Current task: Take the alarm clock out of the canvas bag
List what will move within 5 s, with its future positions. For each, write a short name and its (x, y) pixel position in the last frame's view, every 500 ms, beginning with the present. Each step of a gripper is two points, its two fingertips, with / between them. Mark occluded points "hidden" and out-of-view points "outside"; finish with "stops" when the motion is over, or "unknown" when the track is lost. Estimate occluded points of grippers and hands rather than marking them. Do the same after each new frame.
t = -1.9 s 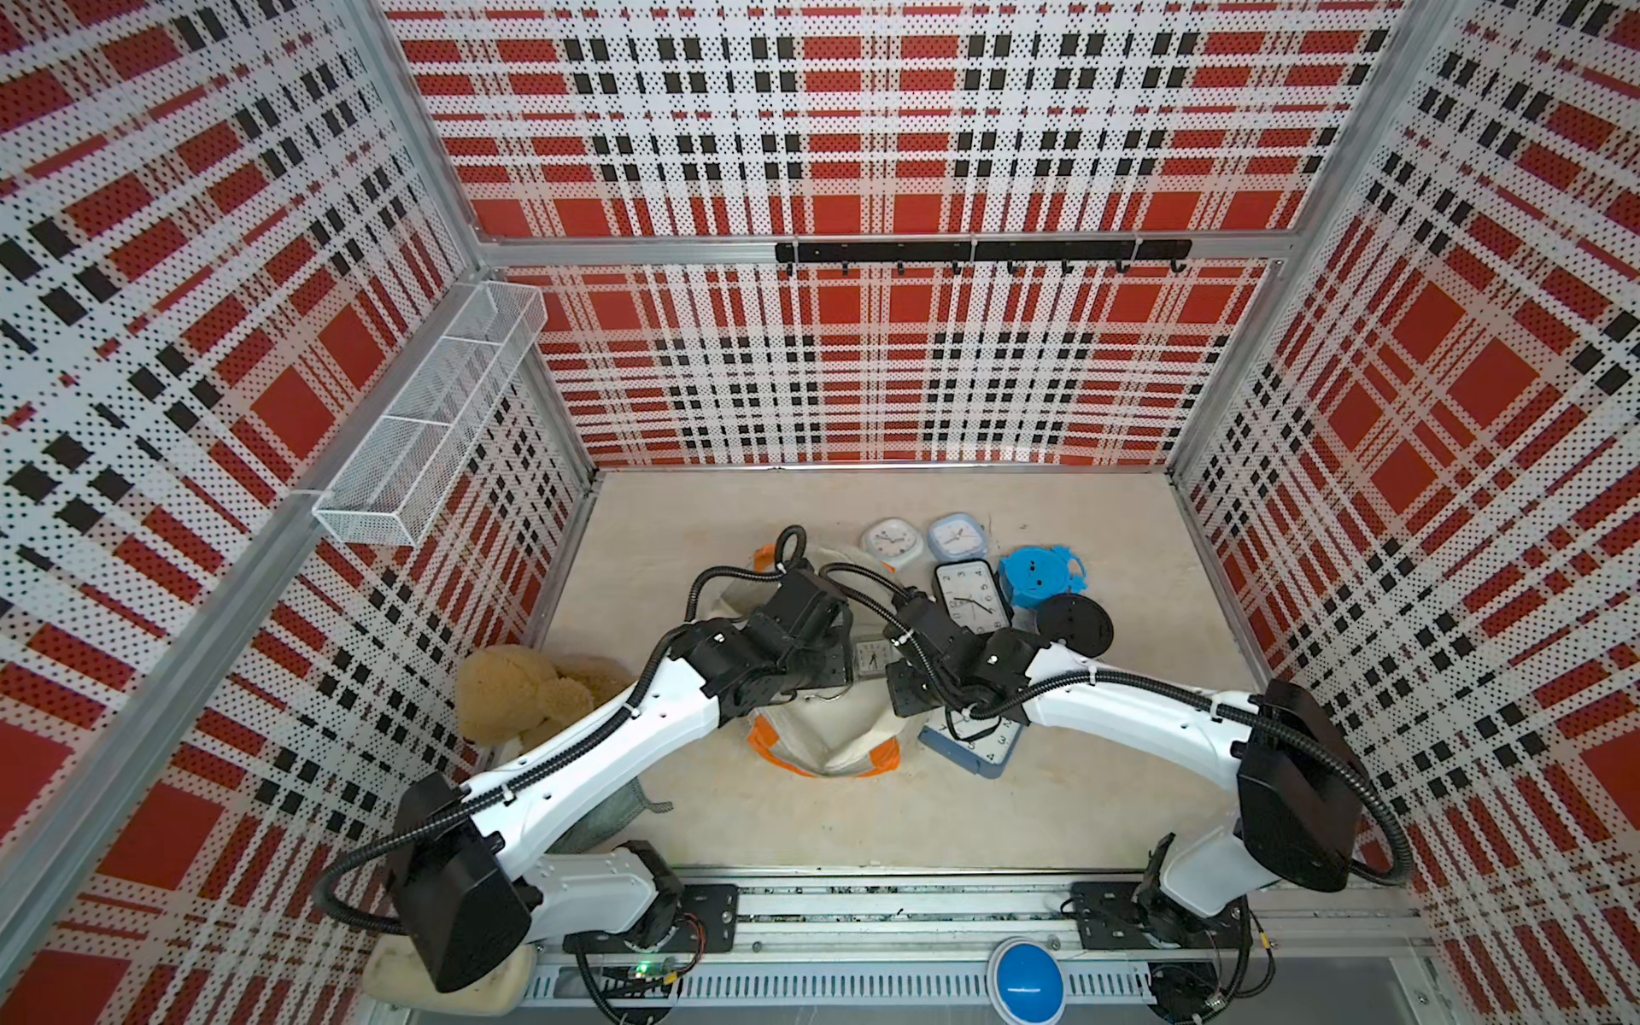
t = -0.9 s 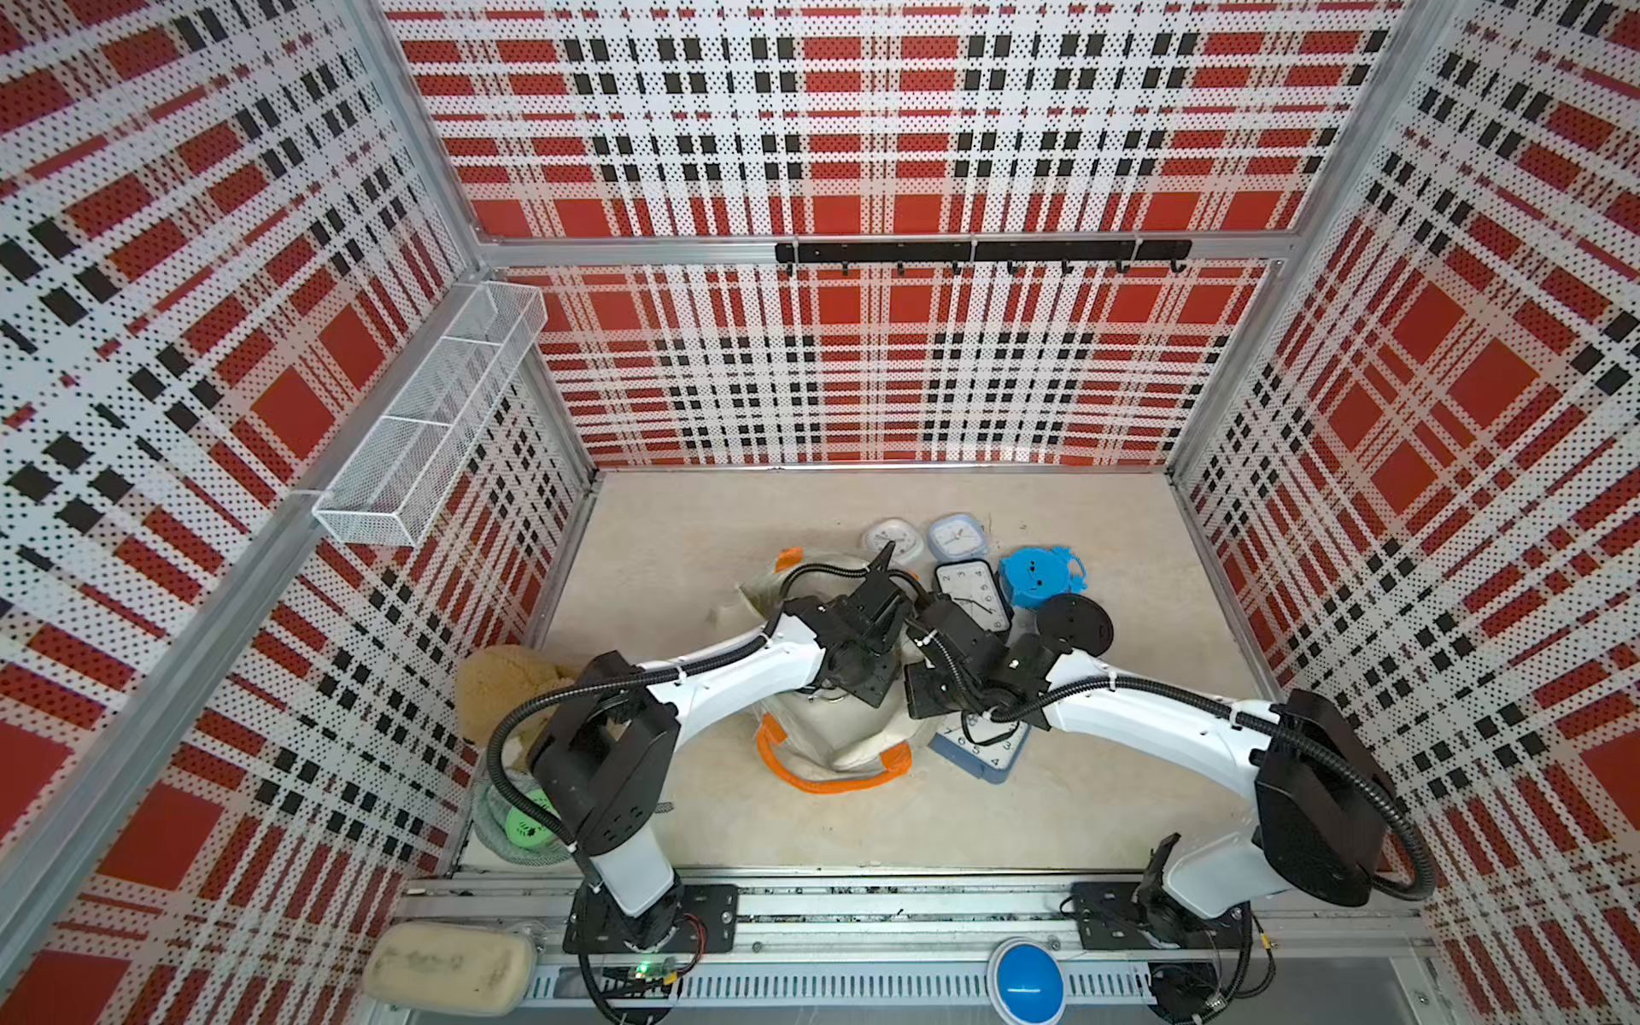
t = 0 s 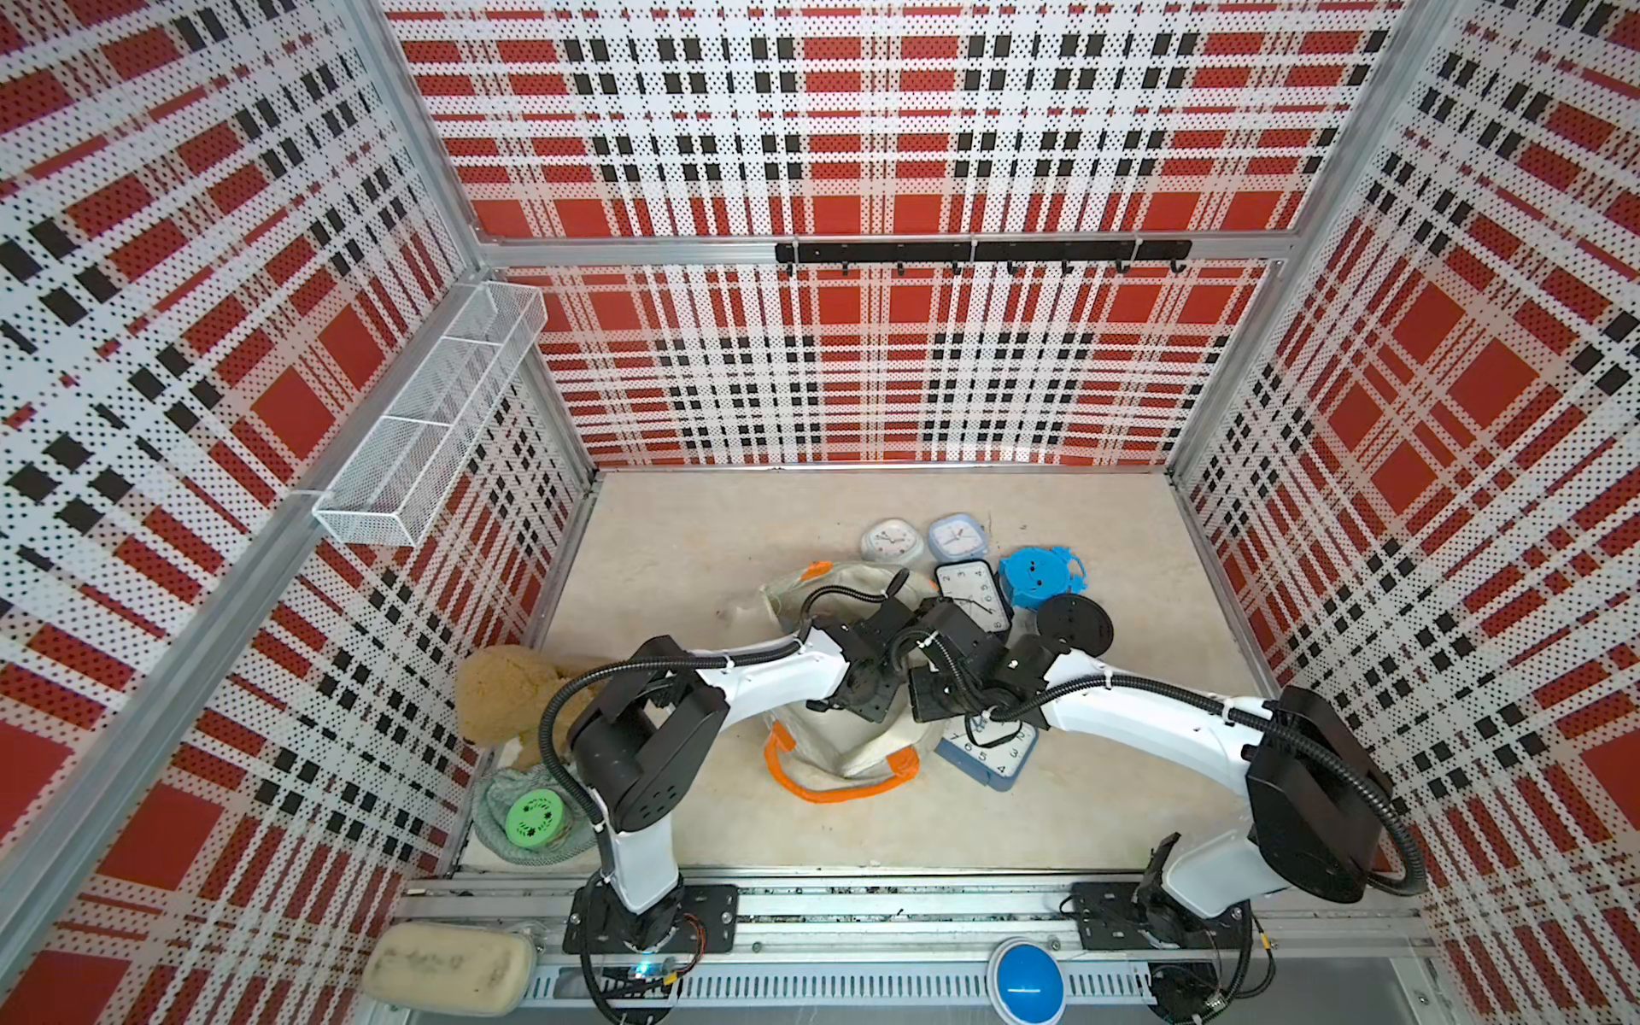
canvas bag with orange handles: (830, 676) (840, 676) (825, 666) (817, 645) (784, 624) (774, 614) stops
white twin-bell alarm clock: hidden hidden hidden (815, 646) (784, 560) (856, 581) (889, 624) (905, 658) (917, 666) hidden hidden
robot's left gripper: (849, 693)/(869, 703) (852, 697)/(857, 700) (840, 682)/(844, 684) (816, 643)/(820, 644) (771, 543)/(775, 544) (825, 565)/(829, 567) (916, 629)/(920, 632) (906, 635)/(909, 638) (924, 654)/(927, 656) (958, 692)/(961, 695) (981, 712)/(985, 715)
robot's right gripper: (916, 695)/(918, 695) (922, 692)/(924, 692) (920, 664)/(923, 663) (906, 614)/(909, 615) (850, 576)/(853, 576) (859, 524)/(888, 534) (1030, 496)/(1056, 516) (1026, 527)/(1054, 546) (1029, 535)/(1057, 553) (1035, 538)/(1063, 556) (1046, 540)/(1075, 557)

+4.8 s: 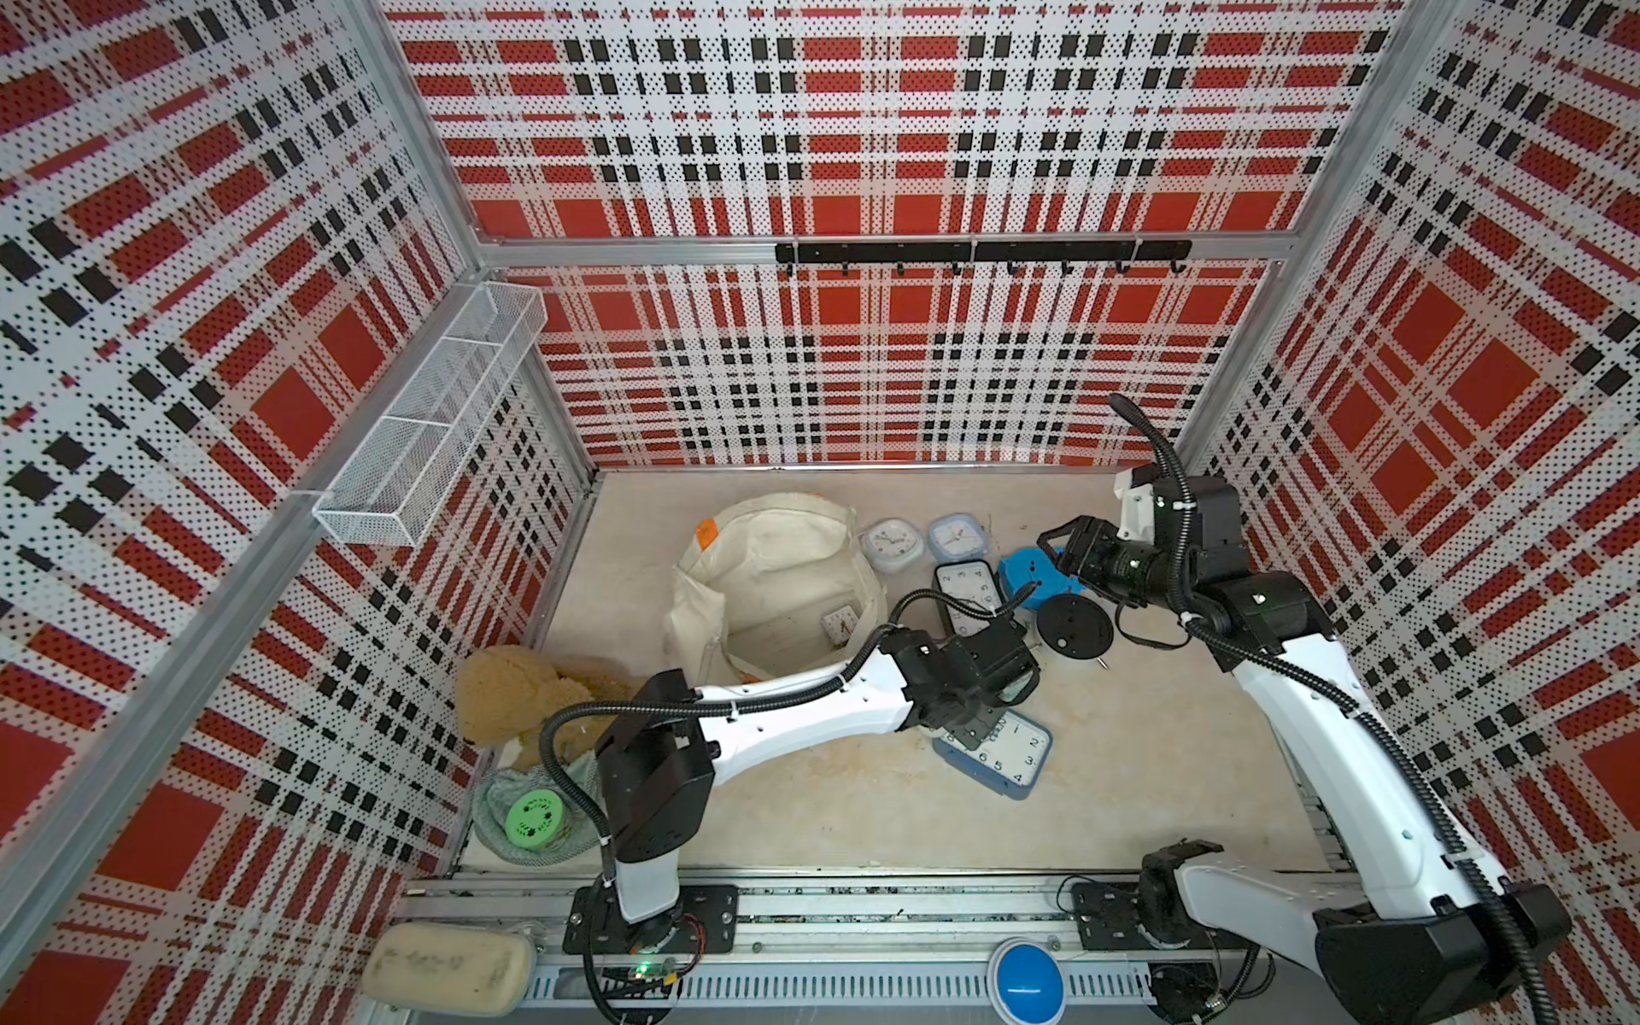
canvas bag with orange handles: (774, 612) (774, 612) (774, 612) (774, 612) (774, 612) (774, 612) (774, 612) (777, 616) (785, 629) (791, 645) (796, 647)
large blue rectangular clock: (994, 746) (1025, 761) stops
robot's left gripper: (968, 705)/(972, 708) (992, 717)/(996, 720) (932, 659)/(935, 662) (945, 665)/(948, 668) (947, 695)/(951, 702) (953, 701)/(962, 713) (845, 549)/(883, 557) (805, 638)/(835, 627) (784, 672)/(826, 650) (808, 681)/(862, 660) (814, 664)/(869, 643)
robot's right gripper: (1040, 539)/(1069, 556) (1049, 542)/(1078, 560) (1050, 544)/(1080, 561) (1051, 546)/(1082, 563) (1054, 545)/(1085, 563) (1055, 547)/(1087, 564) (990, 541)/(1039, 550) (861, 580)/(900, 572) (896, 653)/(898, 653) stops

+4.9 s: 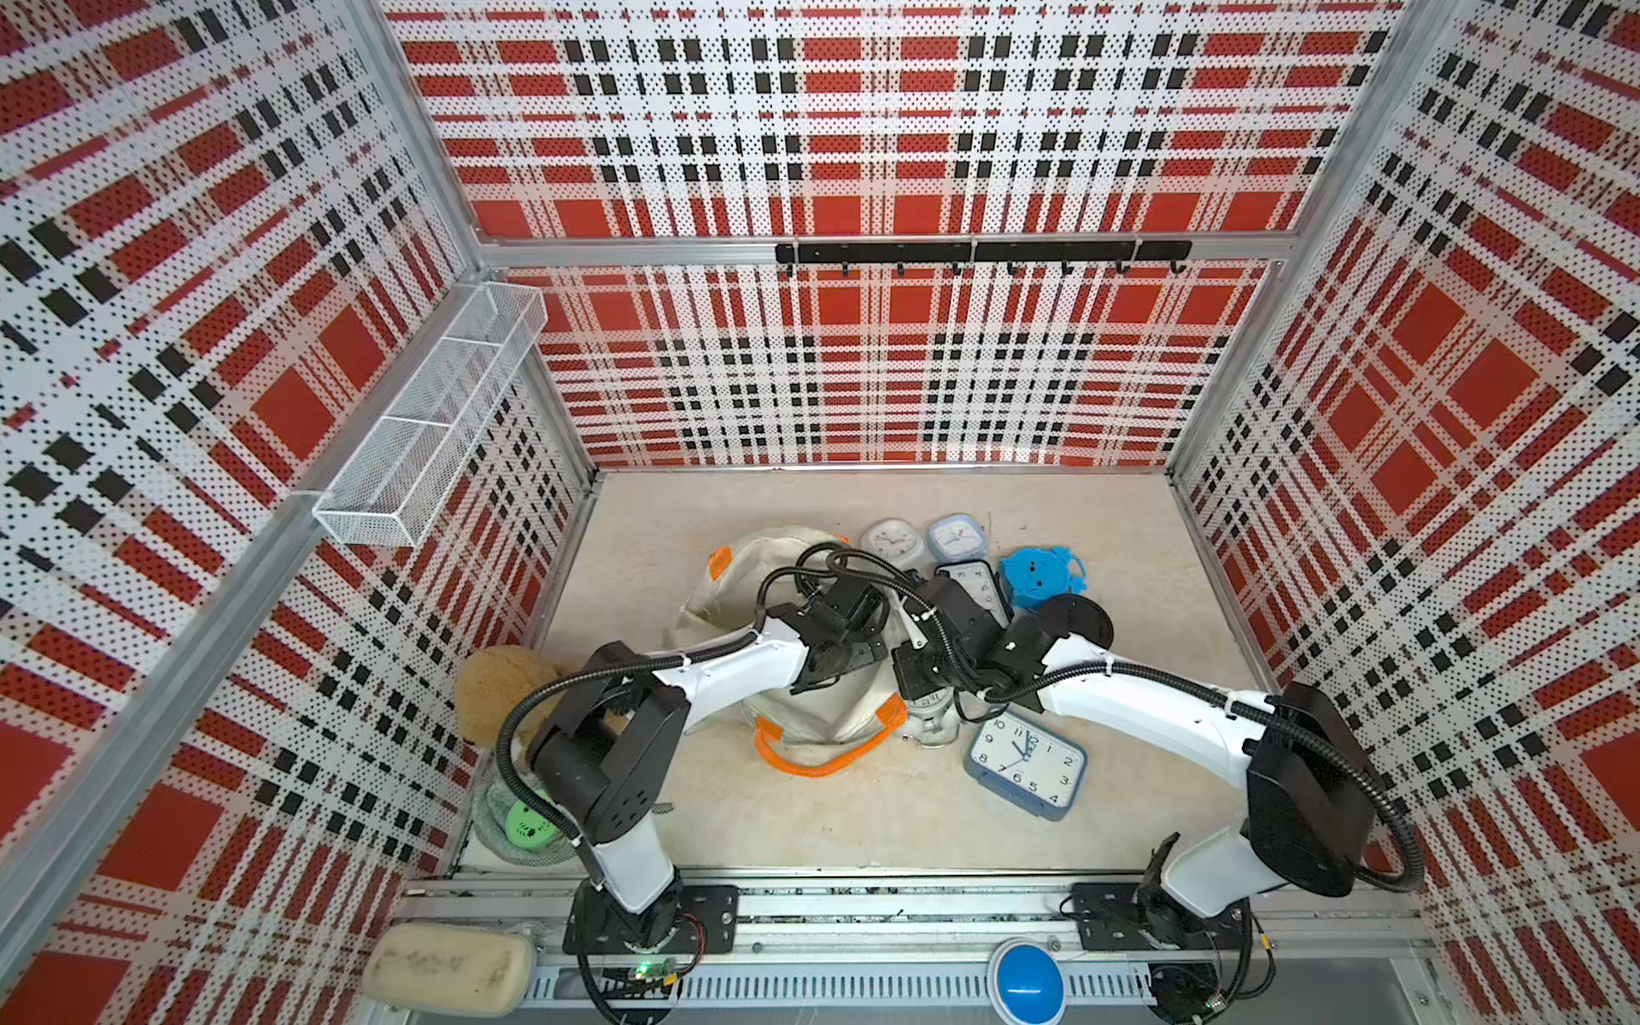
canvas bag with orange handles: (794, 648) (803, 642) (813, 630) (816, 628) (821, 629) (824, 628) (823, 623) (824, 616) (821, 596) stops
robot's left gripper: (815, 664)/(870, 643) (819, 653)/(869, 635) (809, 635)/(853, 622) (838, 628)/(891, 608) (850, 632)/(903, 614) (839, 641)/(888, 627) (821, 642)/(860, 630) (827, 636)/(863, 626) (819, 605)/(857, 595) (778, 556)/(824, 549) (808, 682)/(855, 706)
robot's right gripper: (895, 665)/(897, 664) (902, 660)/(904, 660) (901, 663)/(902, 663) (898, 667)/(900, 666) (901, 668)/(903, 668) (903, 671)/(904, 670) (899, 672)/(901, 672) (897, 673)/(899, 672) (867, 629)/(897, 616) (874, 554)/(911, 540) (955, 518)/(996, 516)

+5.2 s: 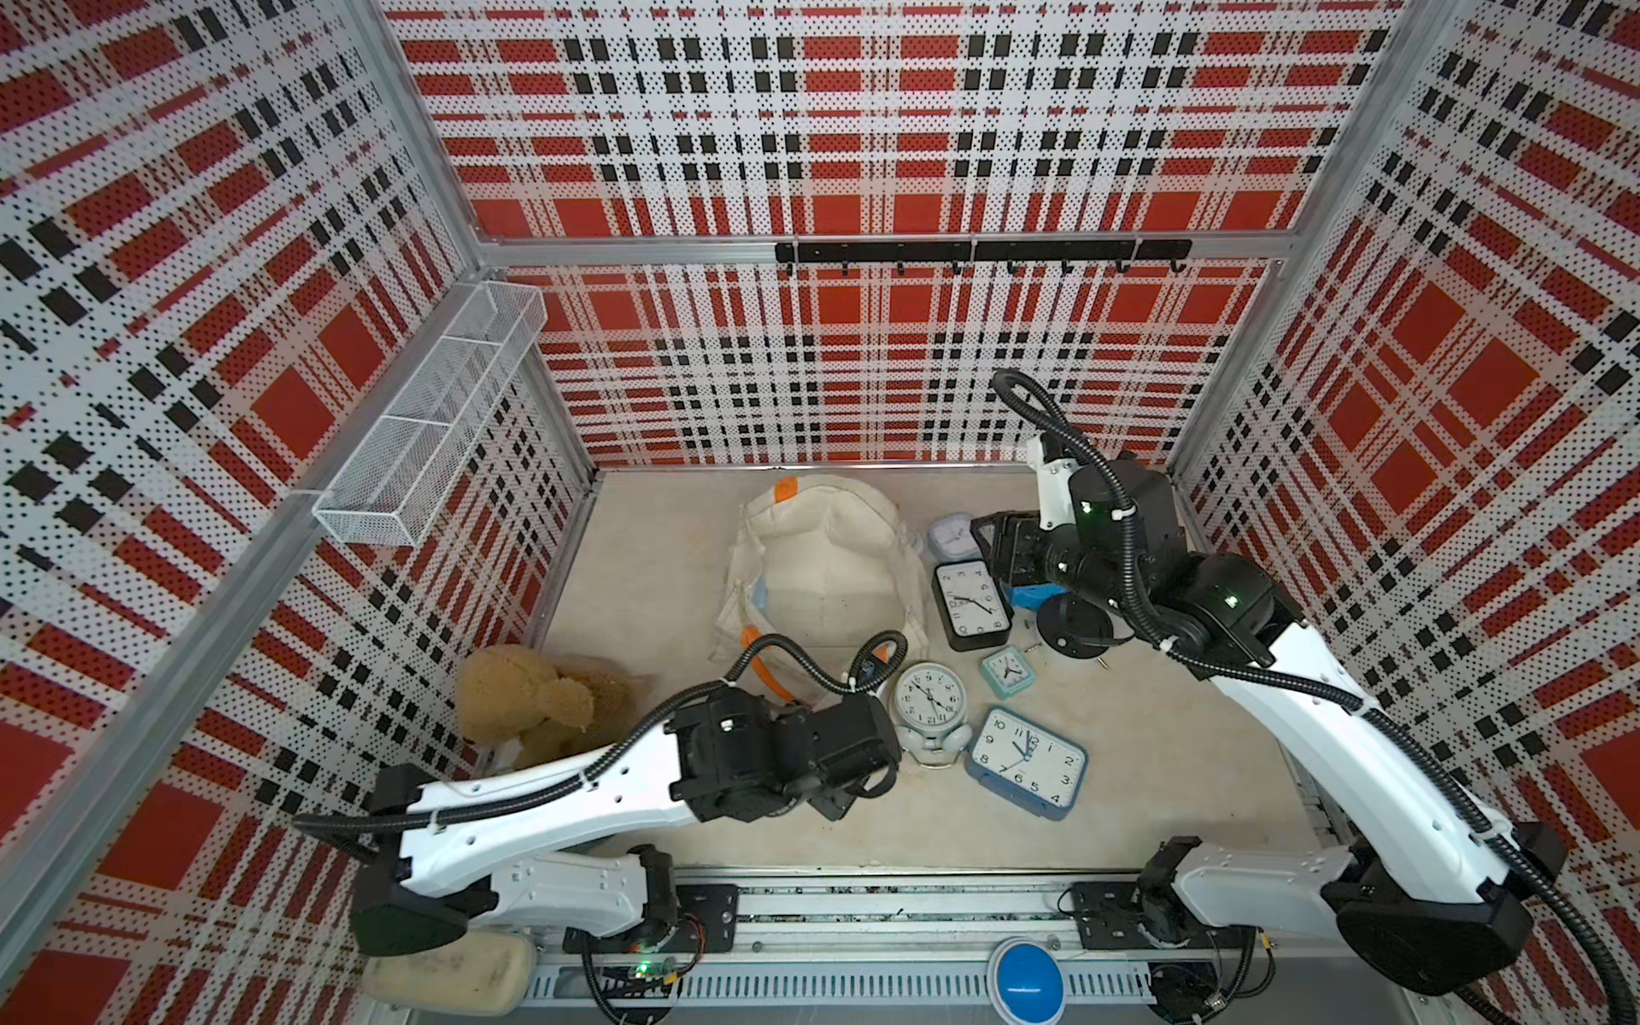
canvas bag with orange handles: (823, 589) (823, 589) (823, 589) (823, 589) (822, 590) (818, 599) (805, 630) (799, 629) (790, 624) stops
robot's left gripper: (818, 732)/(860, 765) (861, 772)/(896, 803) (868, 776)/(913, 821) (799, 646)/(874, 675) (700, 598)/(772, 587) (707, 631)/(731, 626) (703, 690)/(718, 683) stops
robot's right gripper: (973, 524)/(1015, 522) (997, 524)/(1040, 520) (997, 524)/(1045, 517) (954, 517)/(991, 507) (803, 528)/(835, 525) (781, 550)/(805, 557) (759, 628)/(795, 637) (716, 607)/(763, 608) (740, 619)/(773, 618) (733, 619)/(769, 614) (701, 589)/(746, 583)

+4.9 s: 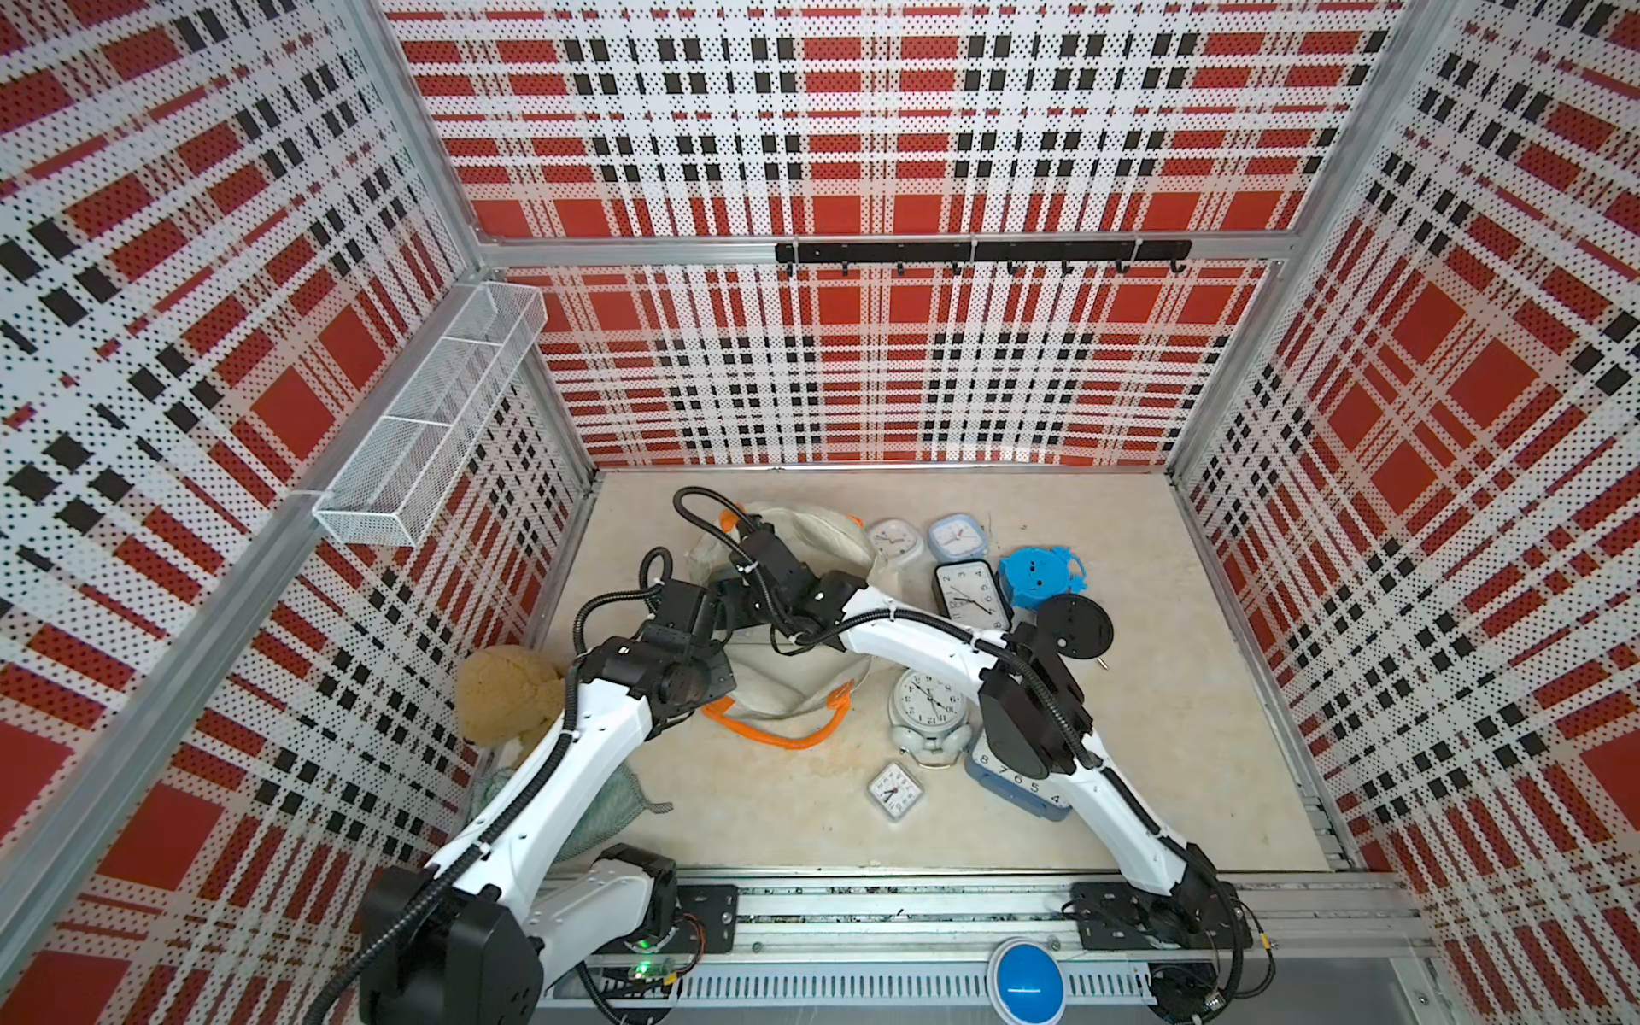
canvas bag with orange handles: (782, 623) (778, 614) (775, 610) (770, 609) (765, 603) stops
light blue rounded square clock: hidden hidden hidden hidden (746, 605) (809, 559) (937, 534) (946, 556) hidden hidden hidden
robot's left gripper: (696, 684)/(710, 678) (695, 680)/(709, 674) (696, 677)/(711, 671) (695, 681)/(710, 675) (696, 674)/(712, 669) (718, 642)/(727, 642) (679, 628)/(687, 627) (656, 622)/(710, 605) (613, 596)/(680, 576) stops
robot's right gripper: (707, 597)/(751, 591) (706, 599)/(747, 594) (705, 601)/(732, 597) (701, 602)/(721, 599) (734, 606)/(755, 602) (809, 552)/(830, 546) (935, 539)/(961, 536) (932, 583)/(957, 574) (900, 596)/(922, 583) (898, 605)/(917, 590) (879, 624)/(902, 604)

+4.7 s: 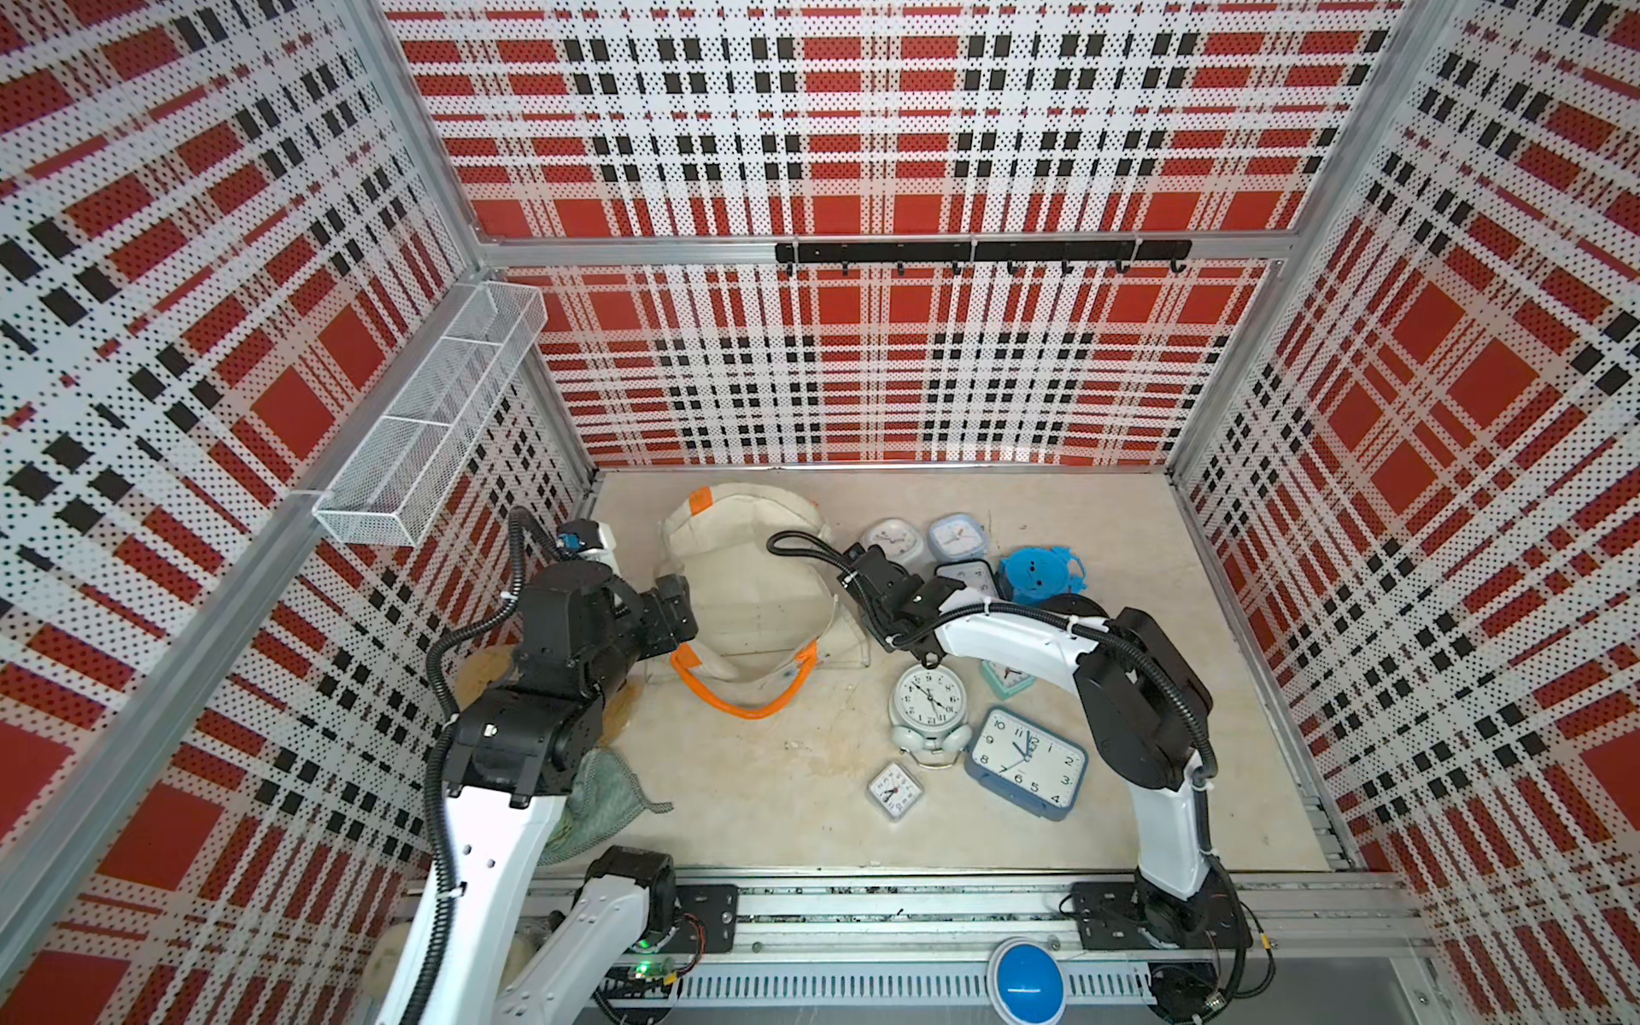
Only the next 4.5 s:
canvas bag with orange handles: (758, 597) (758, 599) (758, 602) (757, 600) (756, 598) (758, 590) (726, 565) (717, 545) (728, 533) (728, 533)
robot's left gripper: (618, 601)/(685, 583) (613, 594)/(680, 576) (627, 603)/(691, 584) (762, 600)/(832, 596) (811, 583)/(833, 581) (818, 517)/(821, 517) (793, 487)/(796, 486) (794, 441)/(797, 440) (769, 412)/(829, 412) (604, 606)/(683, 592)
robot's right gripper: (891, 611)/(910, 596) (869, 633)/(898, 608) (883, 596)/(926, 570) (961, 583)/(1014, 572) (964, 591)/(1017, 580) (969, 601)/(1022, 591) (965, 604)/(1018, 594) (960, 610)/(1012, 601) (966, 577)/(1028, 568) (1098, 562)/(1166, 575)

